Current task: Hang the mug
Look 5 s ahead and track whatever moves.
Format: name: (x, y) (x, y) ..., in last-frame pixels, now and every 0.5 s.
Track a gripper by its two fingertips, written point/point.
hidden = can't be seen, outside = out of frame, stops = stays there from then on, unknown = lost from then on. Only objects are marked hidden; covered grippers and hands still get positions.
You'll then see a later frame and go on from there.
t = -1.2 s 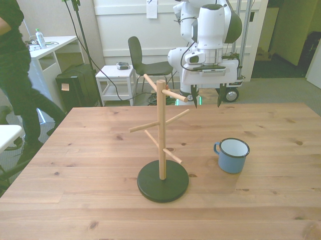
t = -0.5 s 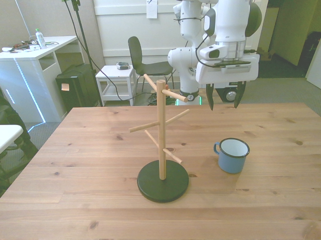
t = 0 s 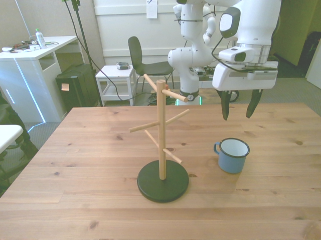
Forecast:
blue enamel mug: (232, 155) (232, 155) (232, 155) (232, 155) (232, 155) (229, 154) (226, 149) (226, 134) (227, 118) (215, 111) (202, 110)
robot gripper: (226, 121)/(248, 118) (228, 132)/(250, 128) (231, 143)/(252, 139) (232, 147)/(249, 144) (234, 150)/(244, 147) (235, 151)/(241, 148) (235, 147)/(239, 146) (236, 130)/(241, 130) (237, 112)/(243, 113) (226, 104)/(232, 107) (213, 103)/(219, 107)

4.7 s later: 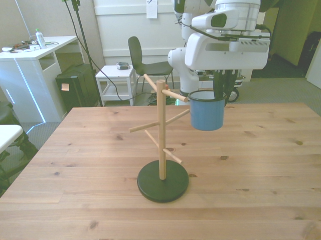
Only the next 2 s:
blue enamel mug: (207, 110) (200, 110) (193, 112) (189, 119) (190, 123)
robot gripper: (218, 104)/(224, 107) (210, 103)/(216, 107) (204, 104)/(210, 109) (201, 111)/(207, 116) (202, 115)/(208, 120)

